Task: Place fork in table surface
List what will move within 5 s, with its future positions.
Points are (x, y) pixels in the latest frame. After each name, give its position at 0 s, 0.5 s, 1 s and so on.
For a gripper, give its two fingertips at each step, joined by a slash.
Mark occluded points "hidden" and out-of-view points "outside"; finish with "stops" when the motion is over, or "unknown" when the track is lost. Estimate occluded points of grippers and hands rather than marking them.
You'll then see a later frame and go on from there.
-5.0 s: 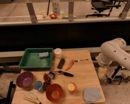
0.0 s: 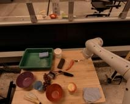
robot's right gripper: (85, 64)/(81, 52) (85, 63)/(80, 52) (84, 63)/(79, 52) (84, 63)/(79, 53) (85, 64)/(79, 54) (85, 64)/(79, 54) (85, 64)/(79, 55) (84, 64)/(78, 55) stops

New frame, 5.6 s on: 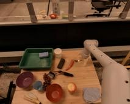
metal fork: (81, 60) (81, 60) (82, 60) (82, 59) (83, 59) (83, 58) (84, 58) (84, 58) (85, 57) (85, 57) (84, 56)
robot's right gripper: (84, 64)/(78, 55) (84, 65)/(78, 56) (82, 63)/(80, 59) (81, 61)/(81, 60) (82, 61)/(82, 60) (82, 60)/(82, 59) (83, 59)/(82, 57) (83, 58)/(83, 57) (84, 58)/(83, 57) (84, 57)/(83, 56) (83, 56)/(83, 55)

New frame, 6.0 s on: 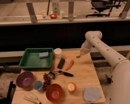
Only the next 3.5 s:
metal fork: (82, 54) (83, 57) (83, 59) (82, 62) (81, 65) (82, 68) (82, 69) (82, 69)
robot's right gripper: (82, 55)/(81, 54) (82, 57)/(82, 56) (82, 59)/(81, 58) (81, 62)/(80, 61) (80, 65)/(80, 64) (80, 68)/(80, 67) (81, 70)/(79, 68) (84, 73)/(77, 66)

